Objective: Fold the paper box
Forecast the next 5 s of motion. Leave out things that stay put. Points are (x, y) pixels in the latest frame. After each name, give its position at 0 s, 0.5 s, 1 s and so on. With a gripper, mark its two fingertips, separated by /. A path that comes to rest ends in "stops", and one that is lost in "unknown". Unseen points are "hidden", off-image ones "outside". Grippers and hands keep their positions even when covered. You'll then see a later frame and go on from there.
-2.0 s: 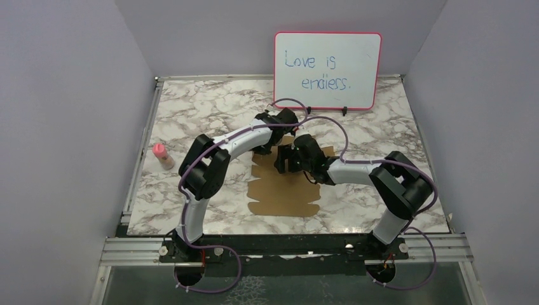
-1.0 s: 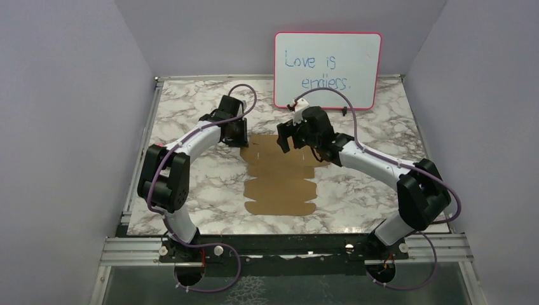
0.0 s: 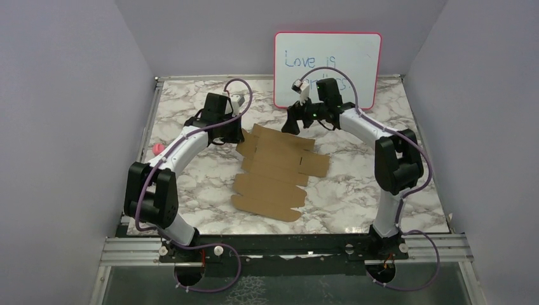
robot's left gripper: (243, 139)/(243, 139) (244, 137)/(244, 137) (243, 137)/(245, 138) (231, 139)/(243, 139) (240, 149)/(251, 147) (250, 156)/(260, 154) (247, 155)/(256, 152) (247, 149)/(255, 145) (247, 144)/(252, 142) (239, 129)/(243, 127) (246, 126)/(248, 125)
robot's right gripper: (283, 130)/(294, 119) (281, 136)/(285, 131) (282, 136)/(283, 136) (285, 133)/(285, 133) (283, 132)/(283, 132) (284, 143)/(284, 143) (282, 137)/(282, 137) stops

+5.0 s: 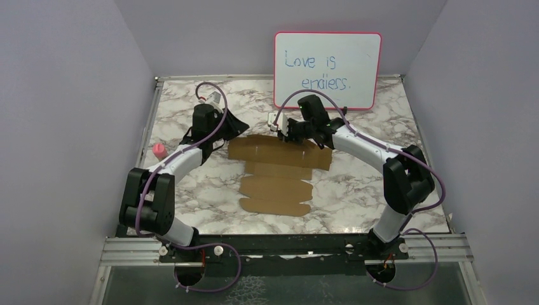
robot's left gripper: (246, 126)/(248, 126) (255, 136)/(256, 135) (252, 142)/(255, 139) (244, 141)/(249, 138) (244, 139)/(251, 136) (235, 136)/(239, 134) (243, 141)/(245, 140) (242, 145)/(245, 143) (235, 158)/(240, 156) (242, 159)/(248, 157) (254, 157)/(258, 157)

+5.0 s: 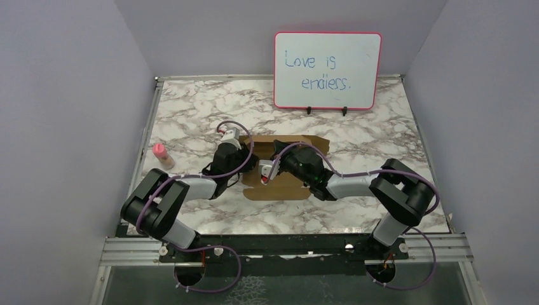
robot's left gripper: (253, 157)/(257, 157) (246, 154)/(255, 153) (216, 143)/(233, 139) (205, 135)/(228, 136) (220, 139)/(235, 144) (228, 142)/(234, 145) (234, 148)/(235, 149) (246, 153)/(246, 153) (248, 152)/(249, 152) (251, 152)/(253, 152) (254, 150)/(259, 149)

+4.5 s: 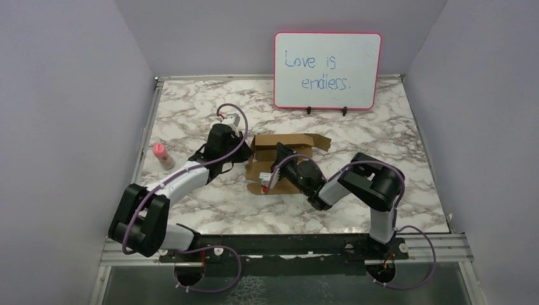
brown cardboard box blank: (283, 162) (283, 162) (284, 162) (284, 163) (284, 162) (284, 162) (287, 162) (291, 163) (286, 160) (277, 155) (274, 154)
robot's left gripper: (251, 152)/(253, 152) (254, 150)/(259, 149) (251, 149)/(261, 147) (255, 144)/(261, 142) (256, 143)/(260, 142) (257, 140)/(260, 140) (253, 138)/(256, 137) (254, 139)/(258, 139) (250, 136)/(250, 136) (243, 123)/(243, 123) (243, 123)/(243, 123)
robot's right gripper: (276, 144)/(276, 143) (278, 143)/(278, 141) (278, 145)/(278, 143) (278, 146)/(278, 145) (279, 147)/(279, 145) (280, 148)/(281, 140) (294, 146)/(296, 136) (296, 138)/(299, 128) (289, 123)/(292, 111) (288, 124)/(290, 112) (289, 129)/(291, 119)

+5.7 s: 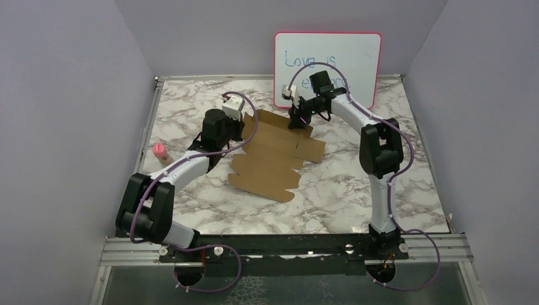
robot's left gripper: (244, 123)/(244, 123) (244, 124)/(244, 124) (245, 126)/(245, 126) (245, 138)/(245, 138) (236, 136)/(242, 137) (220, 118)/(229, 118) (234, 119)/(239, 119) (246, 128)/(248, 128) (253, 139)/(255, 139) (256, 139)/(259, 140) (259, 138)/(263, 140)
robot's right gripper: (288, 128)/(290, 120) (290, 126)/(290, 126) (290, 125)/(290, 125) (288, 131)/(288, 131) (292, 132)/(292, 131) (292, 128)/(292, 128) (290, 128)/(290, 128) (288, 129)/(288, 129) stops

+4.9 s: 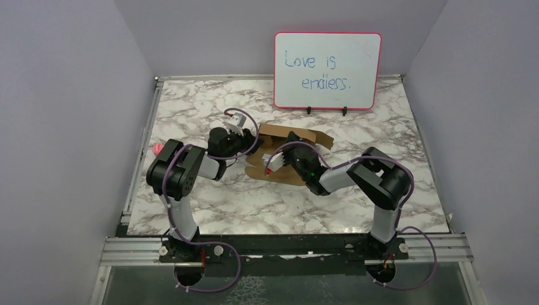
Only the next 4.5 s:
brown cardboard box blank: (285, 153) (284, 154) (283, 155) (282, 156) (279, 160) (277, 161) stops
robot's left gripper: (259, 138)/(263, 140) (258, 138)/(263, 140) (258, 134)/(263, 136) (257, 136)/(260, 136) (253, 139)/(255, 139) (249, 142)/(251, 142) (246, 144)/(251, 142) (247, 142)/(252, 140) stops
robot's right gripper: (289, 133)/(289, 132) (288, 134)/(288, 134) (288, 134)/(288, 134) (286, 137)/(286, 137) (283, 142)/(283, 141) (281, 144)/(281, 144) stops

